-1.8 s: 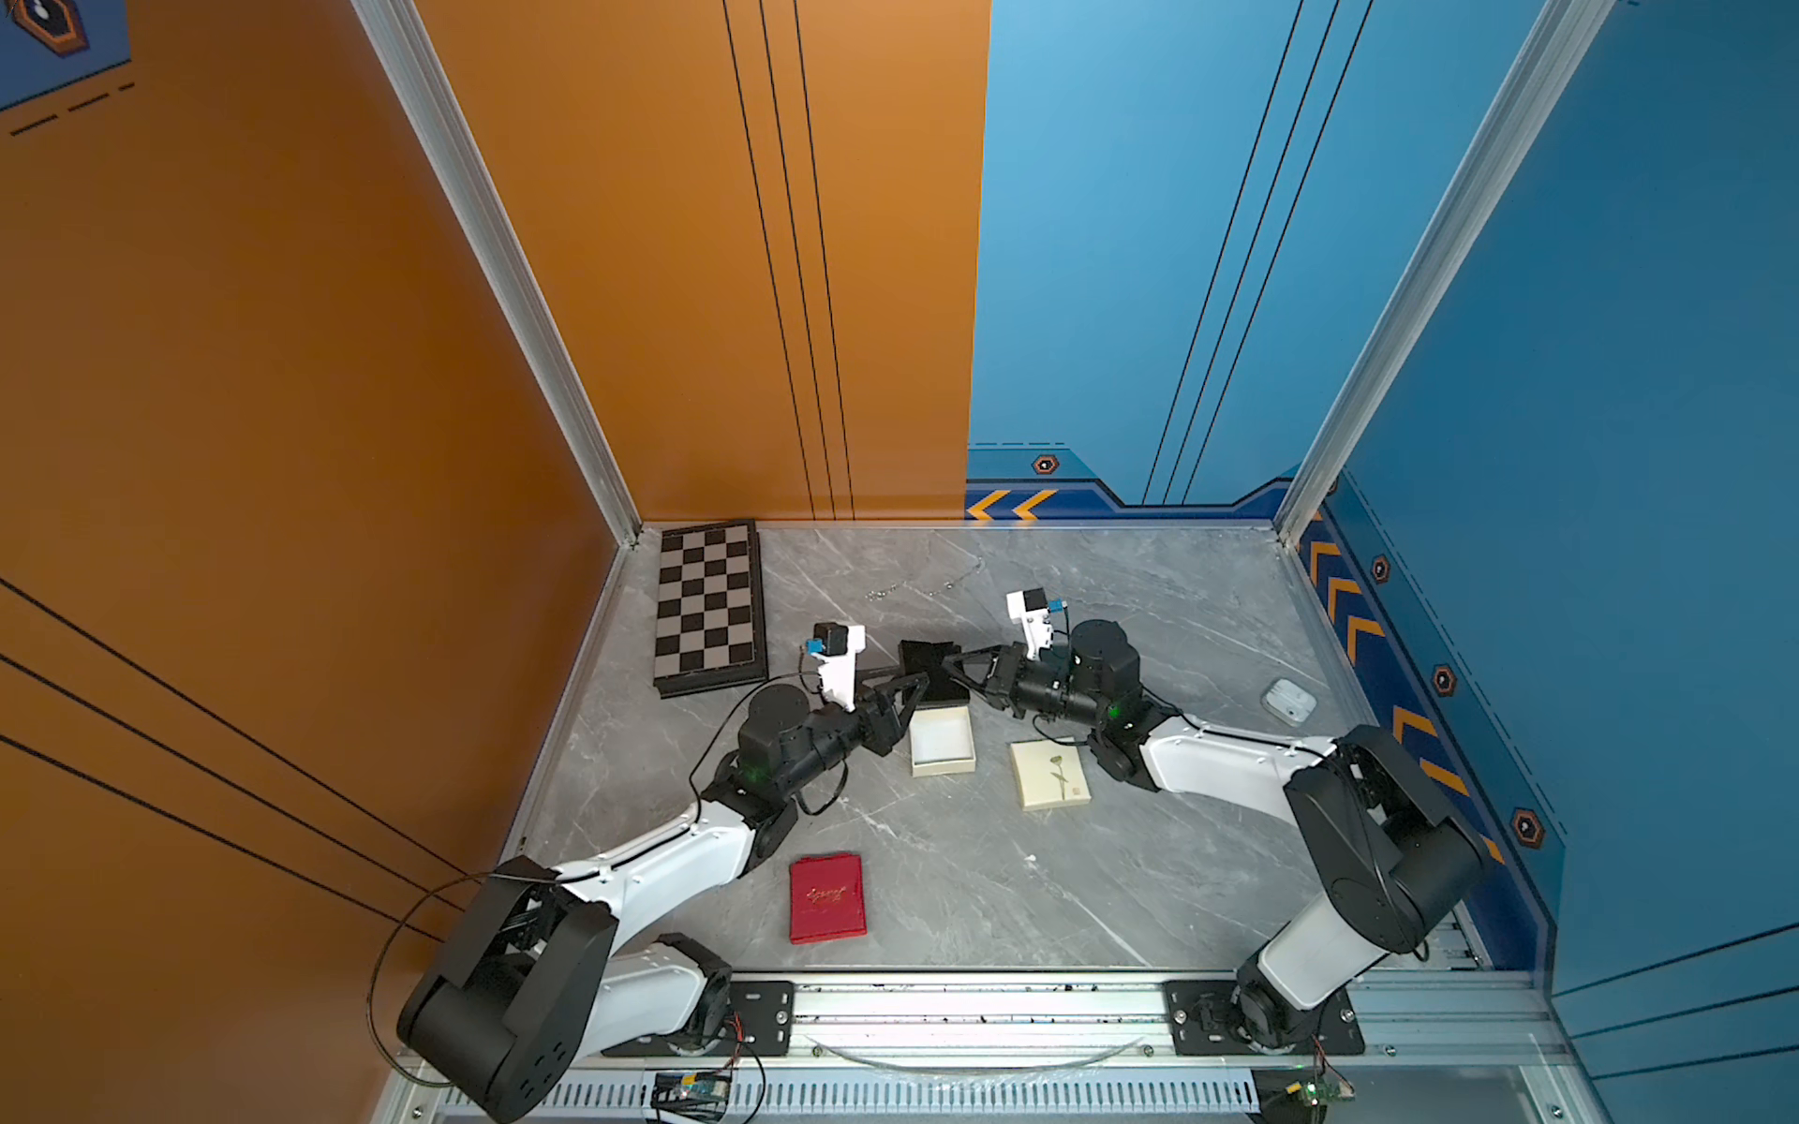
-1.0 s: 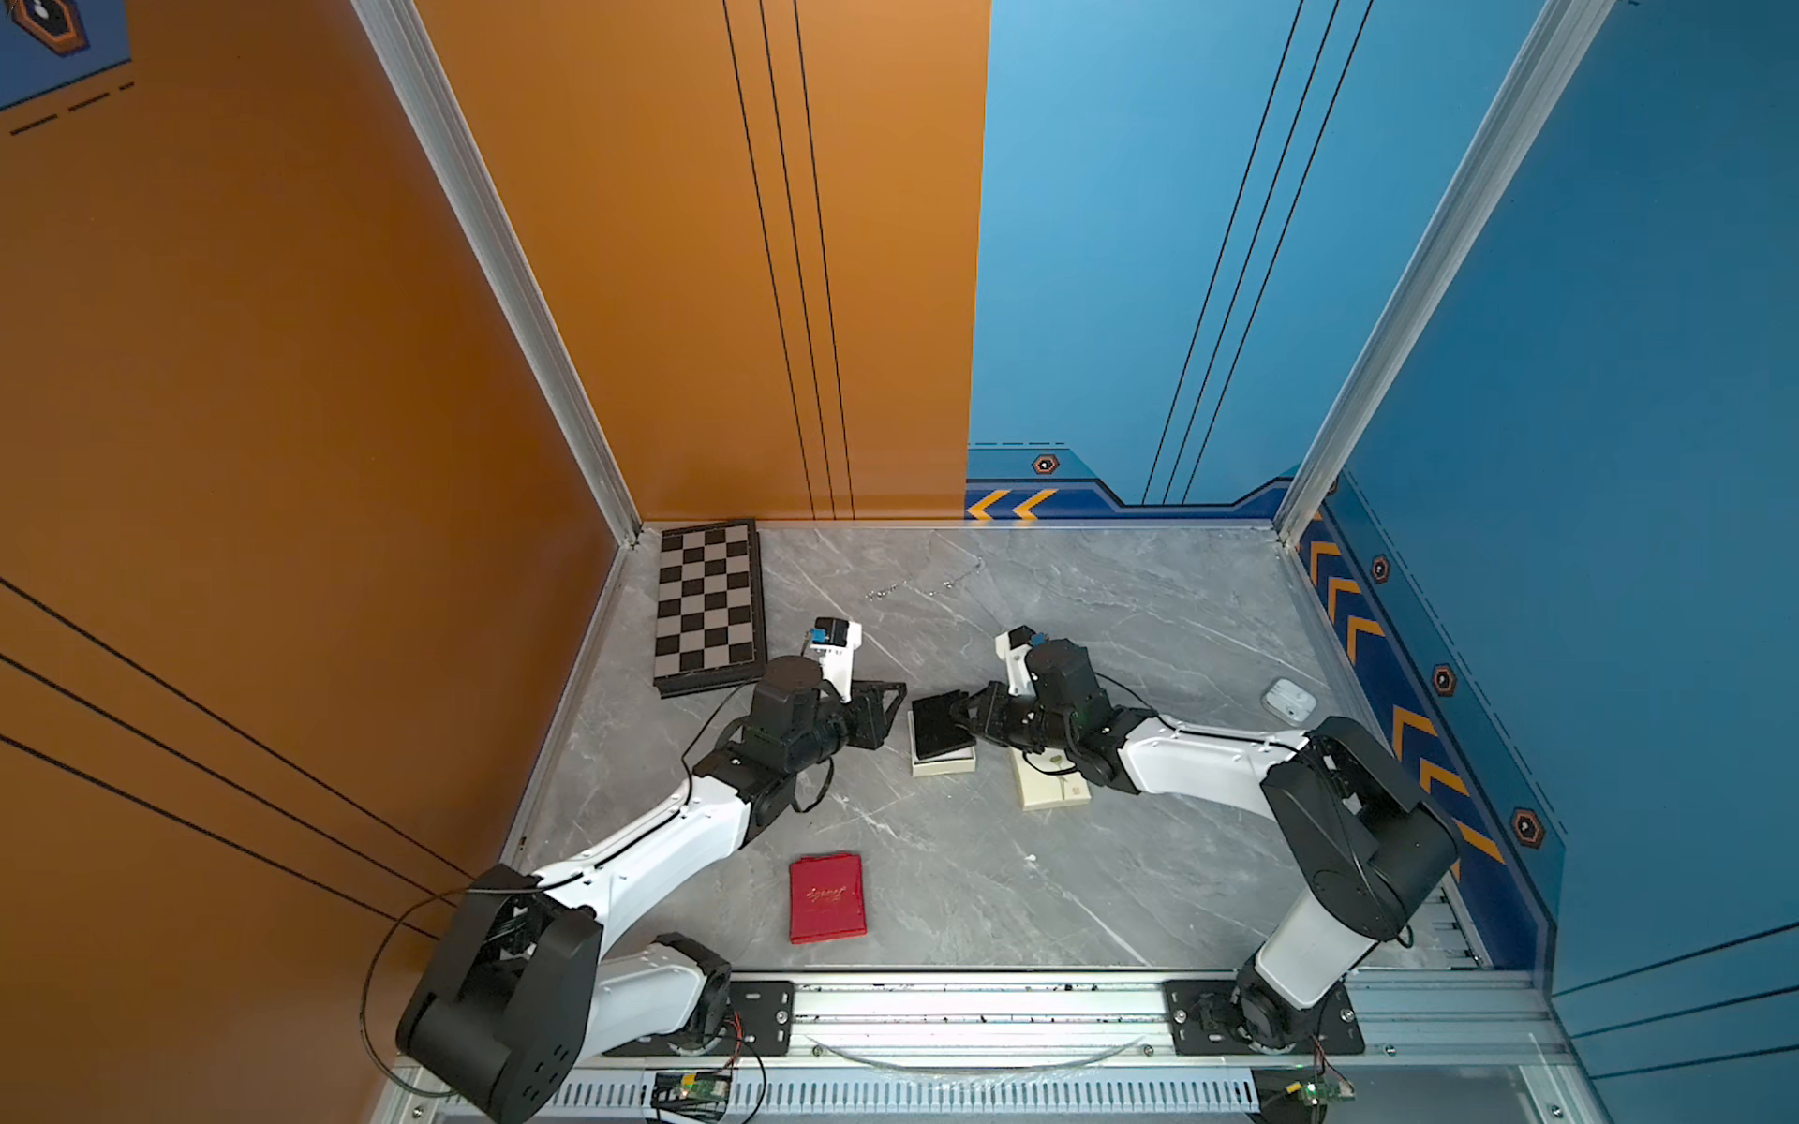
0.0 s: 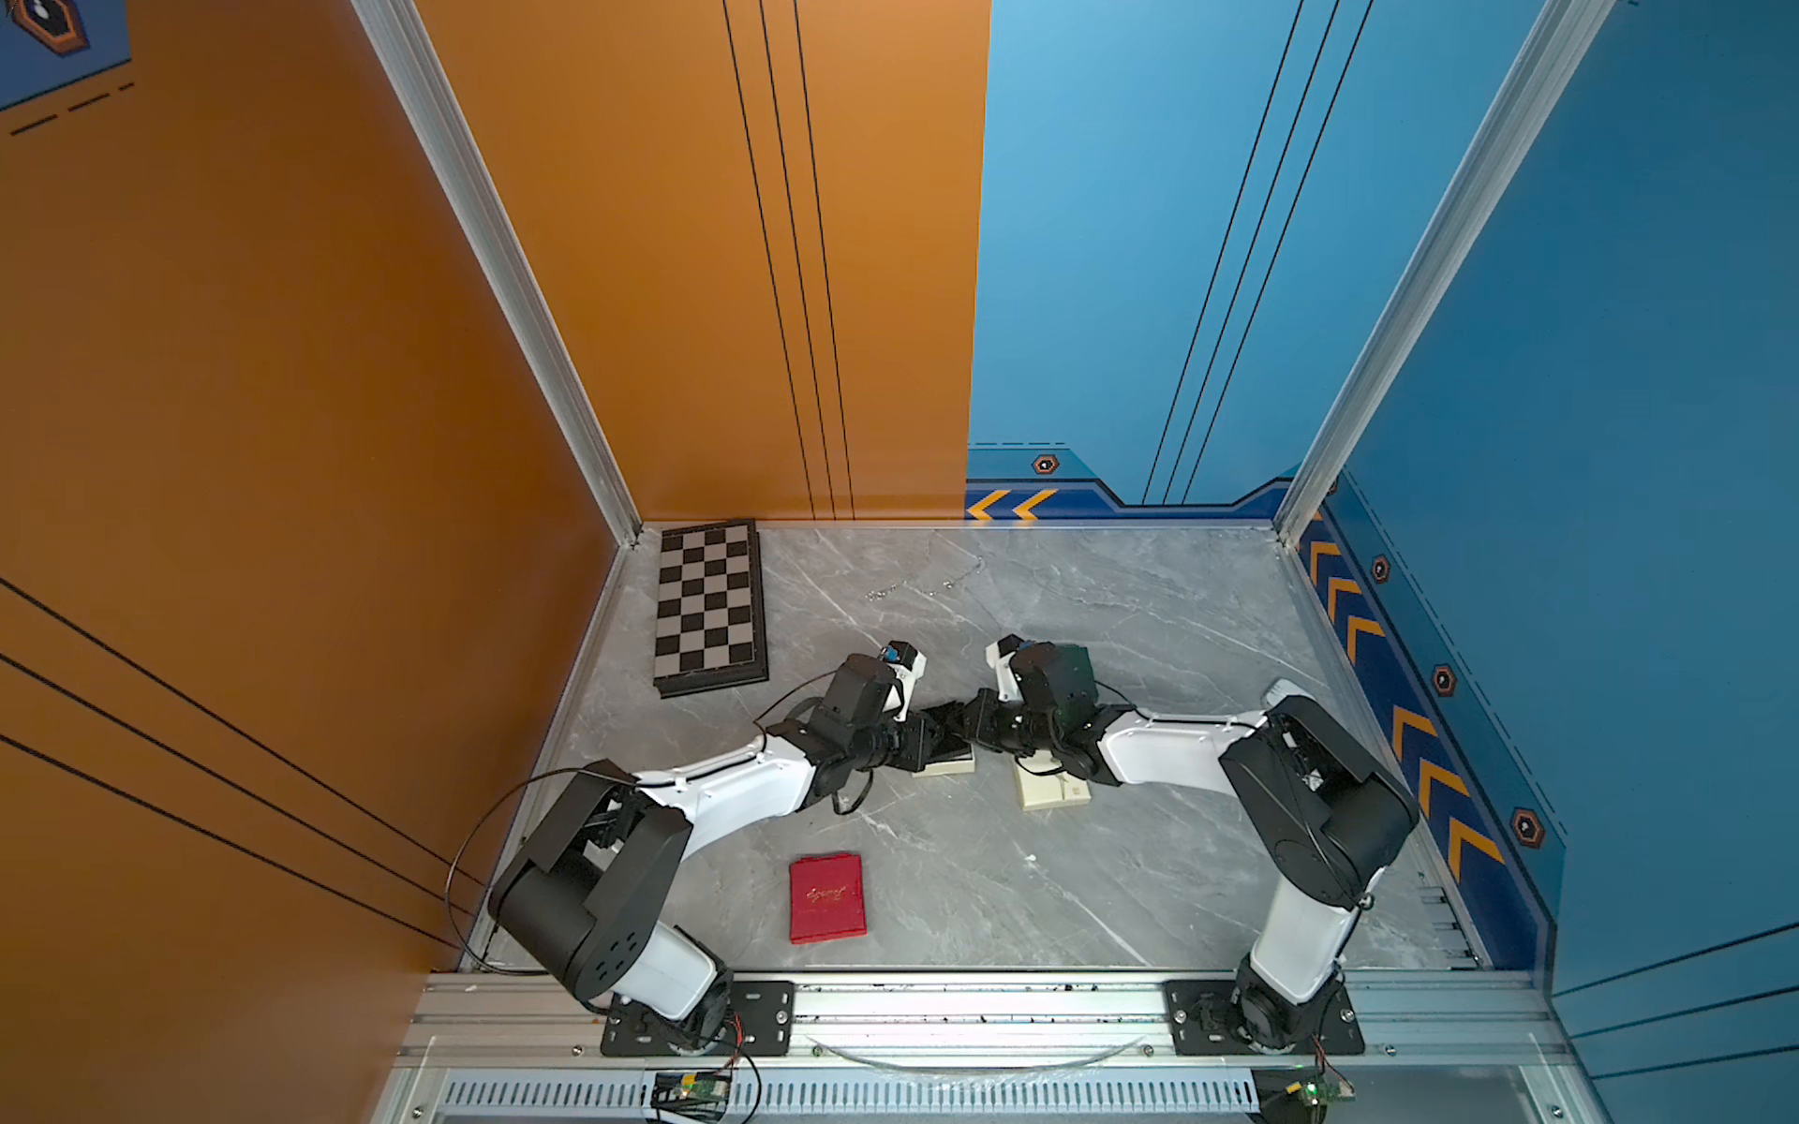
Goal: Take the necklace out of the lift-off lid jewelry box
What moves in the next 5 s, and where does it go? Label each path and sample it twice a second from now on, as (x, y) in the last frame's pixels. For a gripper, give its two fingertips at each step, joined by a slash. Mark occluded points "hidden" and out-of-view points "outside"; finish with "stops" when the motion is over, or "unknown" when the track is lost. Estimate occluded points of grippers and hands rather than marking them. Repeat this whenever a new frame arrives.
robot's left gripper: (928, 730)/(943, 733) (928, 736)/(941, 738) (929, 738)/(940, 740) (928, 739)/(939, 741) (928, 739)/(939, 740) (929, 739)/(940, 740) (934, 742)/(945, 744) (913, 709)/(927, 711) (897, 711)/(917, 713) (839, 690)/(888, 693) (829, 690)/(880, 692)
robot's right gripper: (949, 721)/(950, 721) (947, 721)/(948, 722) (944, 723)/(951, 726) (951, 707)/(962, 709) (947, 716)/(954, 717) (946, 731)/(952, 732) (949, 727)/(954, 727) (956, 723)/(961, 722) (956, 705)/(966, 702) (1002, 717)/(1041, 710) (1013, 755)/(1079, 745)

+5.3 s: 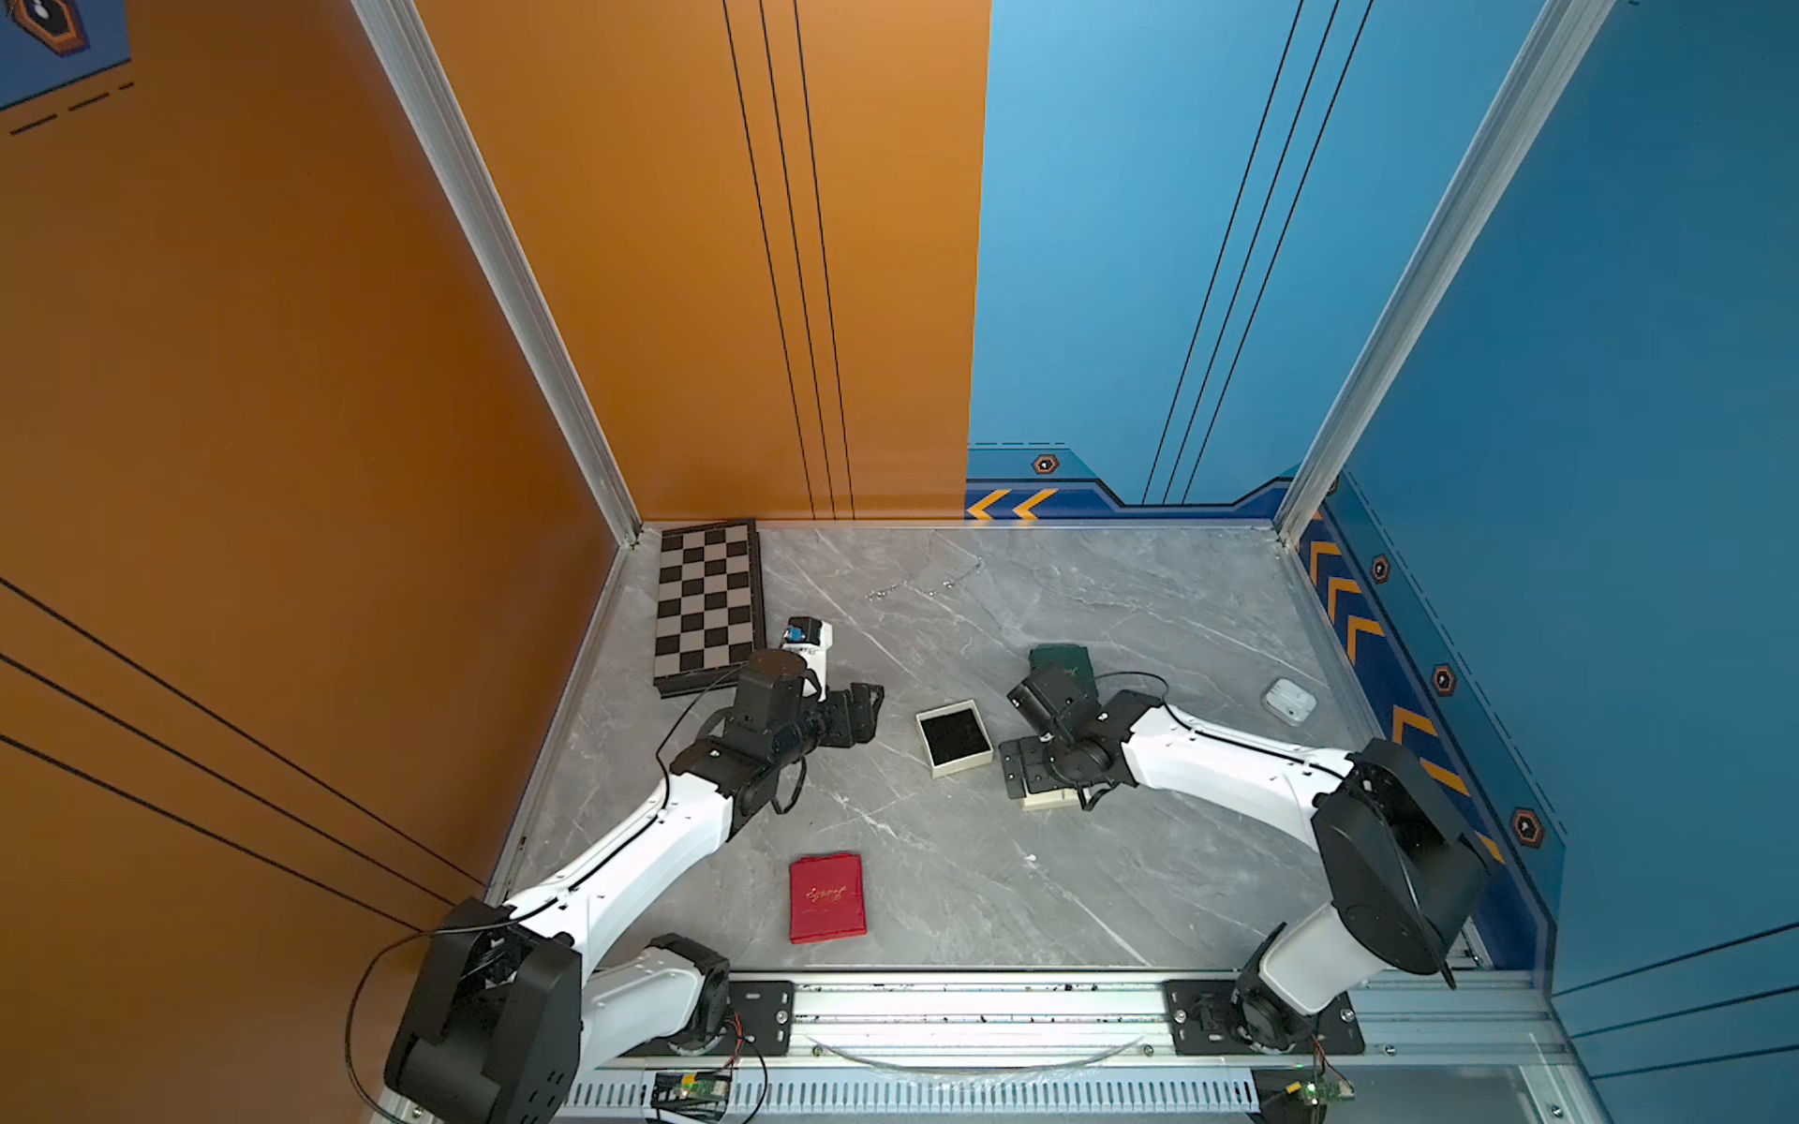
cream jewelry box lid: (1048, 773) (1047, 773) (1046, 773) (1042, 770) (1029, 728) (995, 726) (960, 725) stops
robot's right gripper: (1011, 774)/(1079, 762) (1014, 777)/(1081, 765) (1017, 776)/(1081, 765) (1017, 772)/(1076, 762) (1002, 727)/(1060, 718) (945, 726)/(999, 710) (929, 728)/(982, 709) stops

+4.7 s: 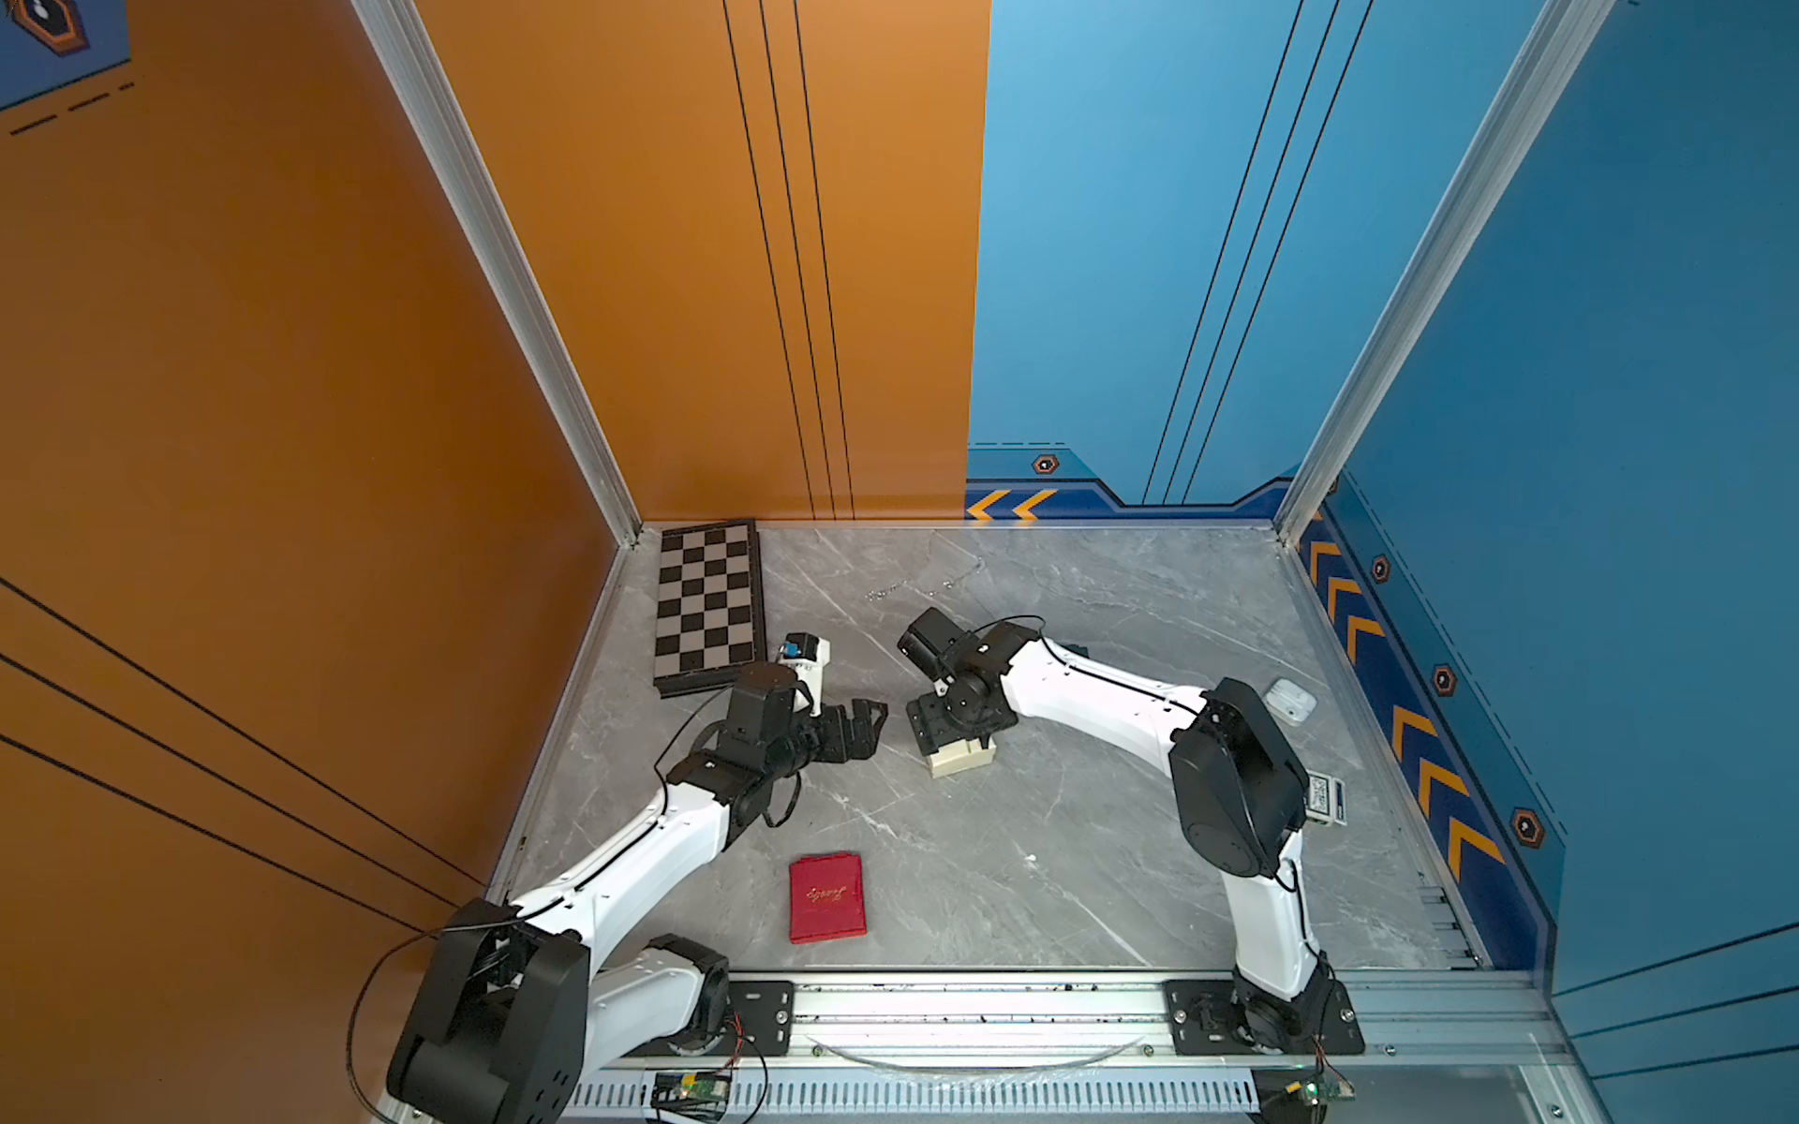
robot's left gripper: (827, 708)/(885, 710) (827, 709)/(886, 710) (825, 708)/(885, 710) (826, 709)/(886, 710) (827, 709)/(886, 711) (827, 709)/(886, 711) (827, 709)/(886, 711) (827, 709)/(886, 711) (827, 709)/(885, 710) (827, 712)/(886, 713) (861, 739)/(889, 740)

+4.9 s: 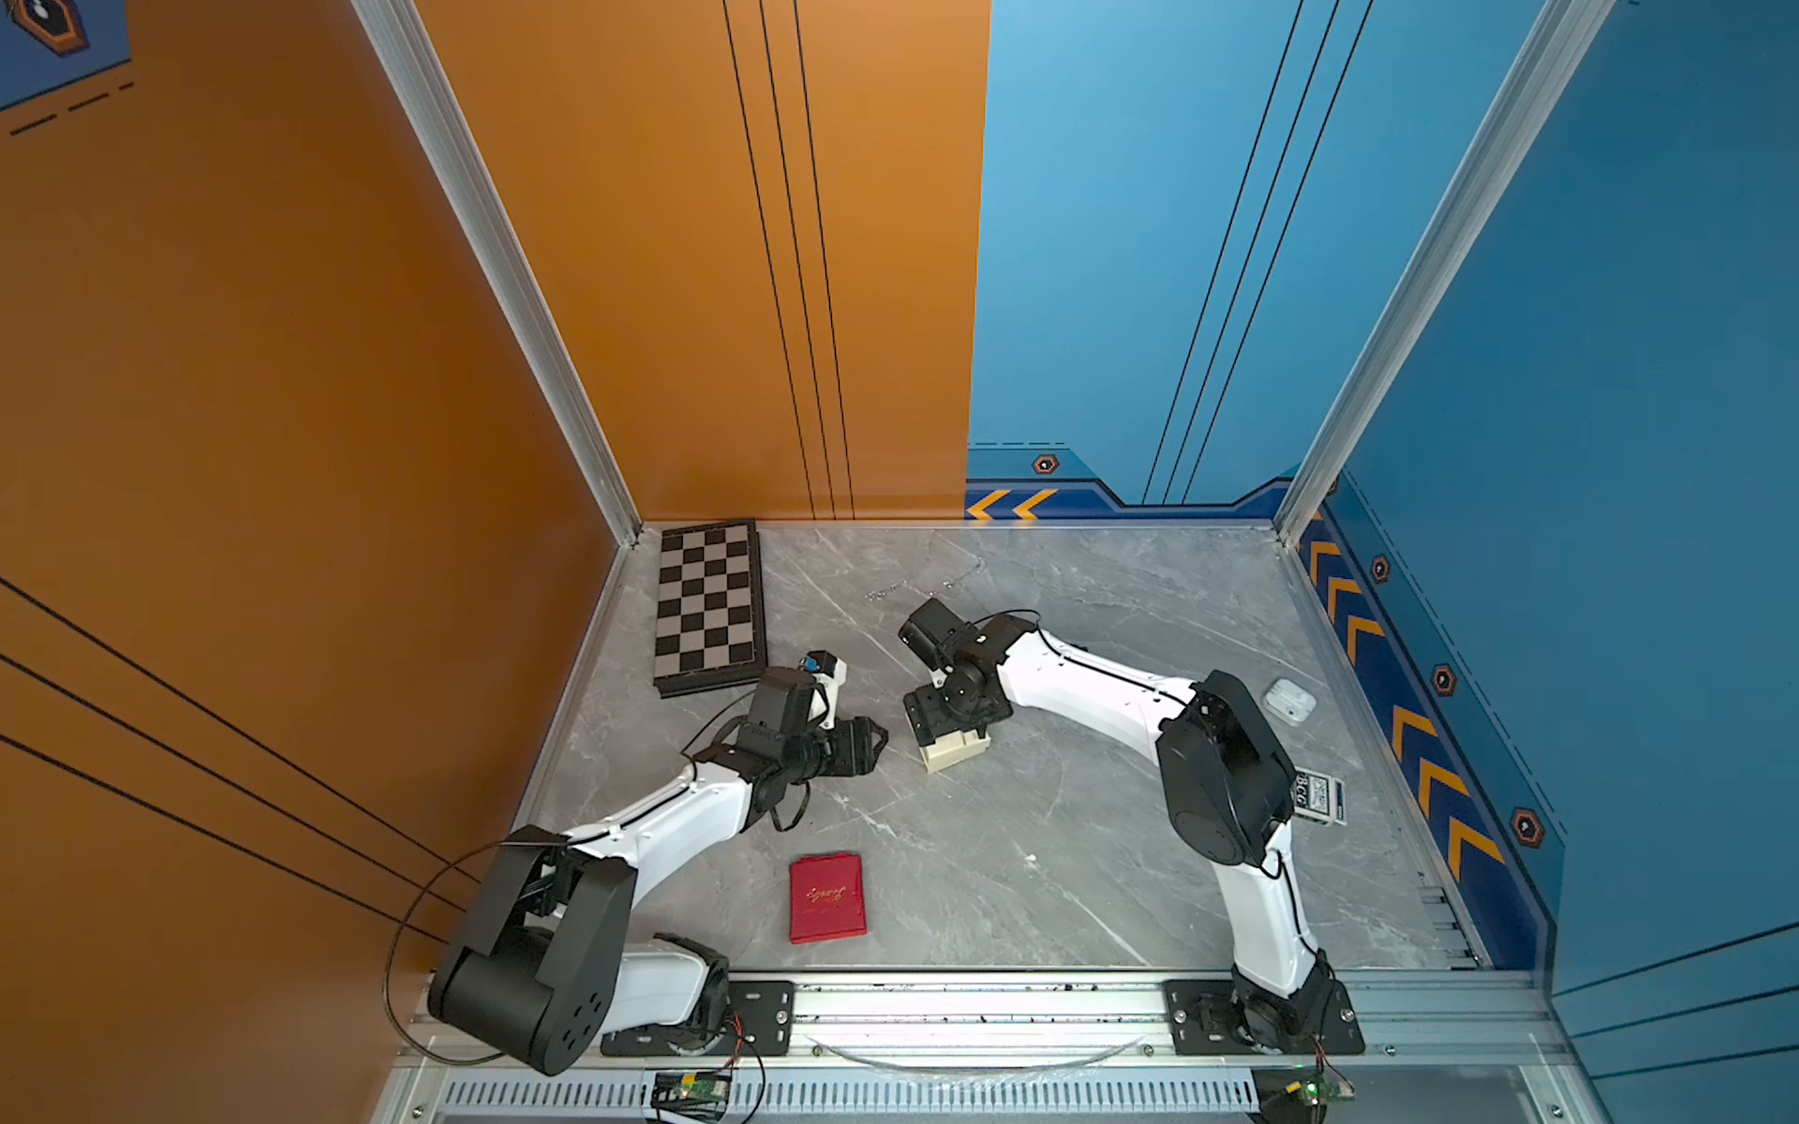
cream jewelry box base: (950, 736) (950, 736) (951, 736) (954, 734) (956, 733) (956, 733) (959, 729) (974, 709) (989, 688) (1001, 672) (1001, 672)
cream jewelry box lid: (947, 728) (947, 728) (949, 728) (954, 728) (956, 728) (956, 727) (959, 721) (974, 701) (989, 682) (1001, 666) (1001, 666)
robot's left gripper: (848, 737)/(886, 737) (891, 748)/(901, 748) (907, 743)/(915, 743) (912, 740)/(919, 740) (913, 738)/(921, 738) (915, 738)/(922, 737) (914, 736)/(921, 736) (878, 707)/(896, 706) (858, 706)/(878, 704) (820, 718)/(861, 715) (787, 753)/(834, 741)
robot's right gripper: (922, 731)/(974, 713) (921, 731)/(974, 713) (921, 732)/(974, 715) (926, 731)/(979, 716) (927, 730)/(980, 716) (927, 730)/(980, 716) (926, 734)/(979, 719) (928, 714)/(981, 701) (977, 668)/(1030, 662) (971, 668)/(1032, 660) (961, 665)/(1027, 652)

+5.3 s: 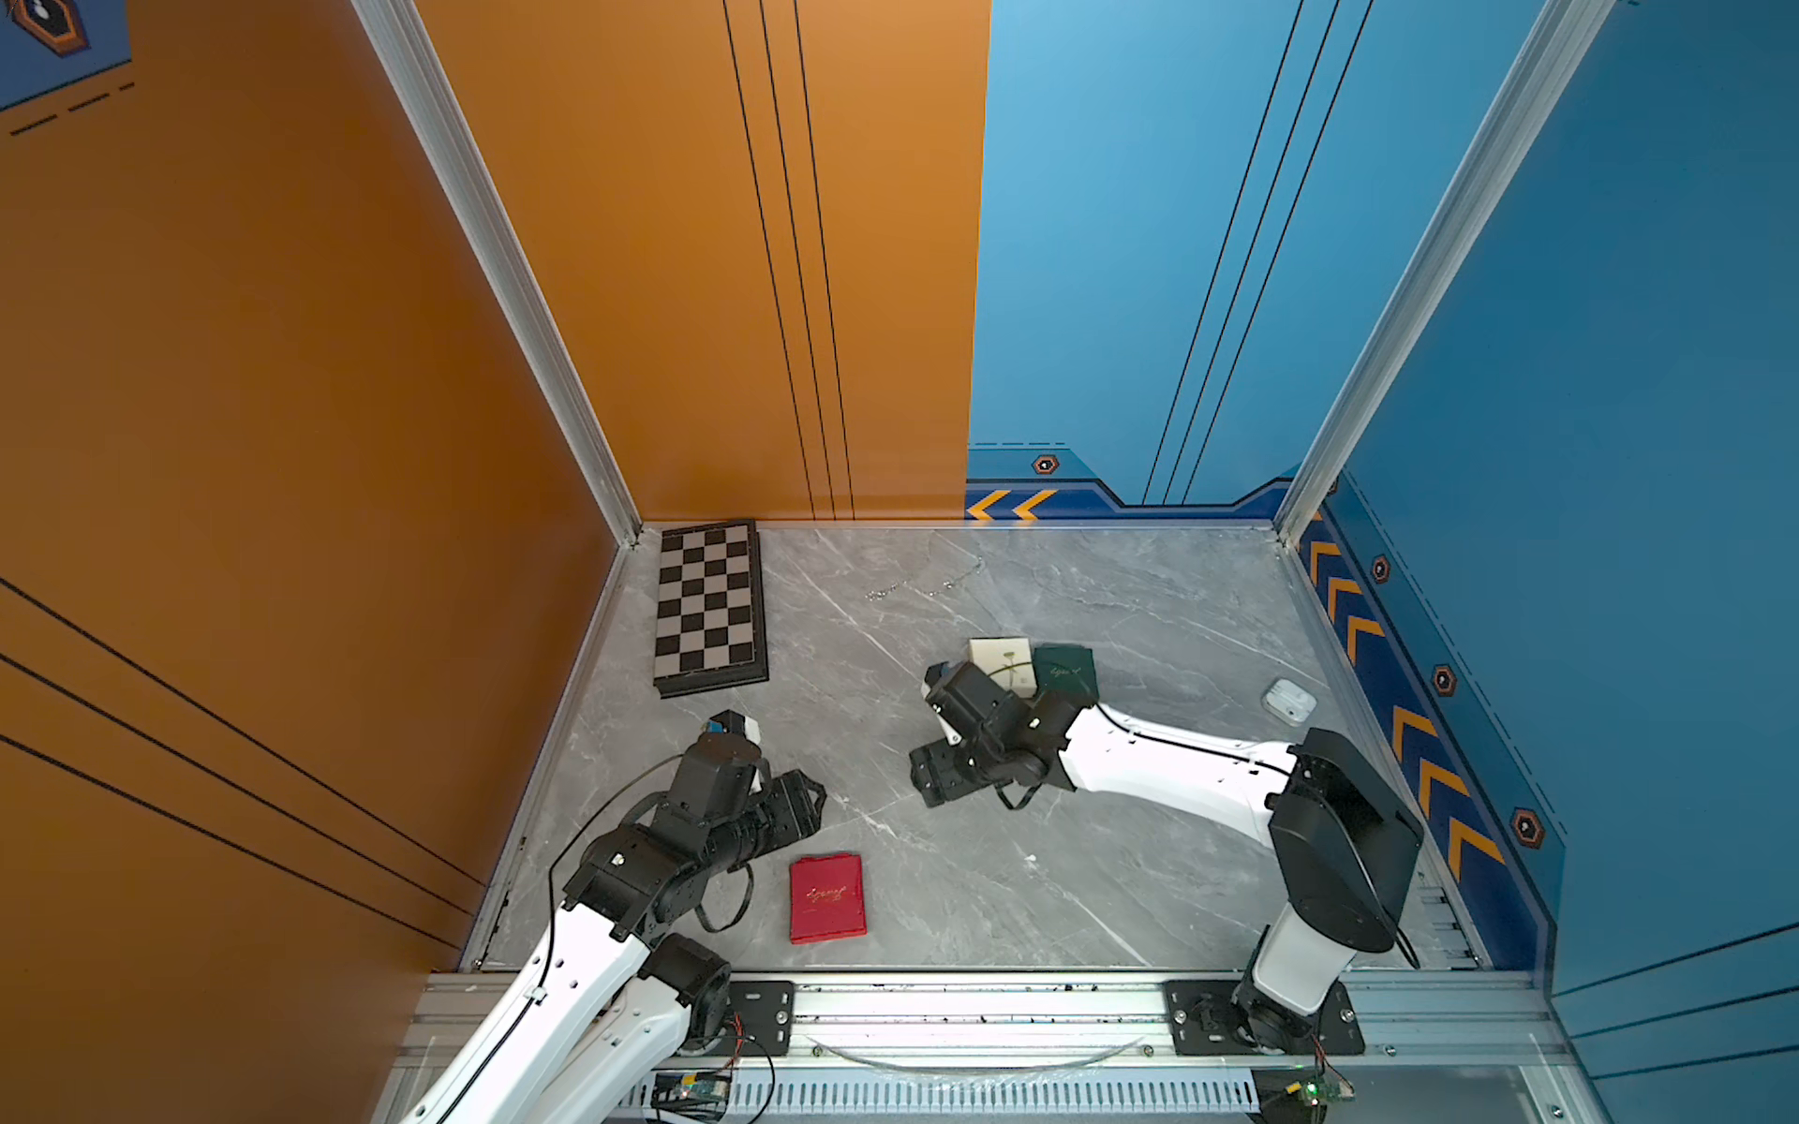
red jewelry box: (826, 896) (826, 896) (826, 896) (826, 896) (852, 865) (898, 779) (918, 731) stops
robot's left gripper: (780, 809)/(823, 792) (791, 890)/(828, 875) (781, 916)/(820, 900) (787, 915)/(822, 901) (819, 886)/(851, 874) (875, 793)/(903, 786) (896, 734)/(928, 725) (865, 712)/(904, 702) (807, 723)/(850, 709) stops
robot's right gripper: (915, 778)/(969, 757) (858, 869)/(904, 850) (844, 890)/(881, 875) (842, 895)/(863, 887) (866, 855)/(883, 849) (913, 775)/(930, 772) (926, 723)/(951, 718) (903, 718)/(953, 704) (893, 729)/(953, 714) stops

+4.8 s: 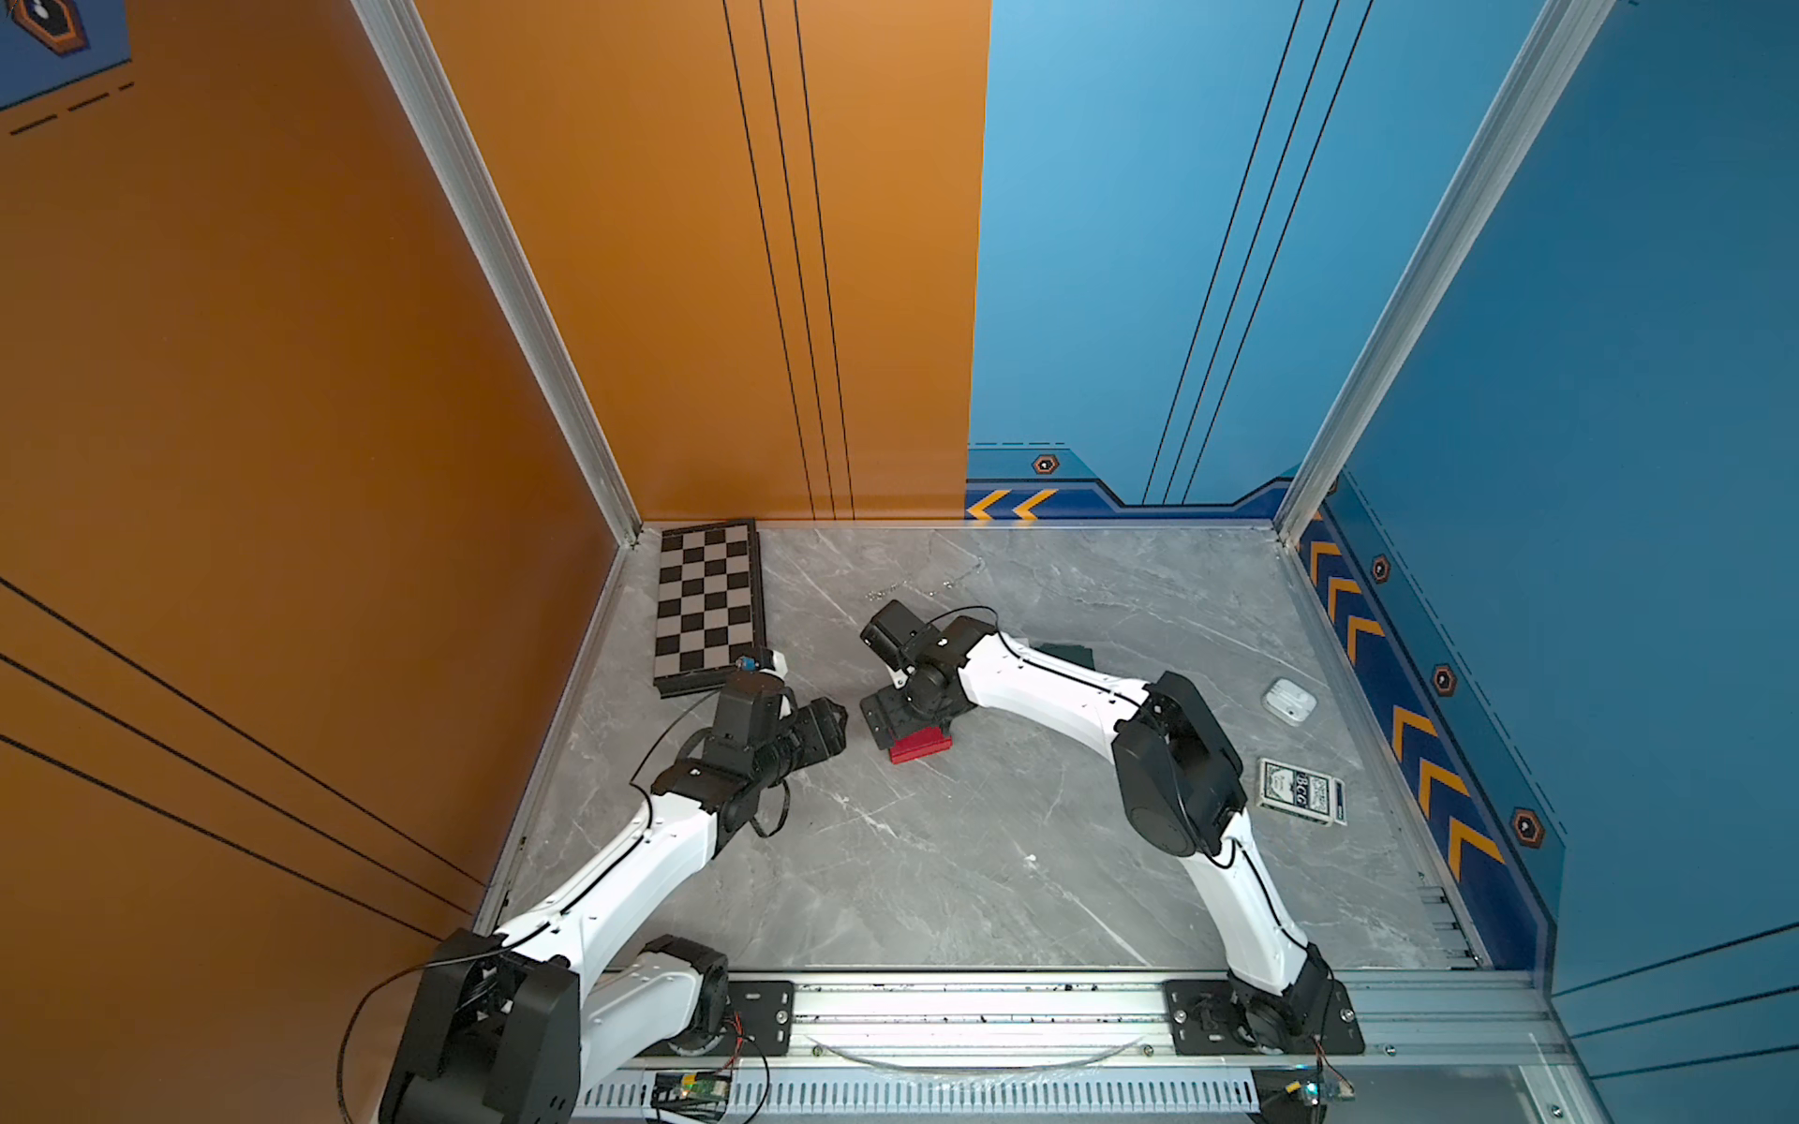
red jewelry box: (911, 725) (914, 722) (916, 722) (916, 719) (946, 716) (975, 713) (997, 713) (989, 725) stops
robot's left gripper: (801, 728)/(844, 713) (798, 724)/(842, 710) (796, 729)/(841, 715) (795, 729)/(841, 714) (814, 720)/(861, 709) (858, 707)/(907, 715) (913, 724)/(960, 776) (933, 729)/(978, 788) (938, 717)/(984, 777) stops
robot's right gripper: (879, 731)/(939, 705) (888, 734)/(947, 705) (891, 730)/(943, 704) (892, 729)/(945, 704) (902, 726)/(950, 703) (944, 710)/(994, 685) (974, 720)/(1024, 694) (966, 732)/(1015, 703) stops

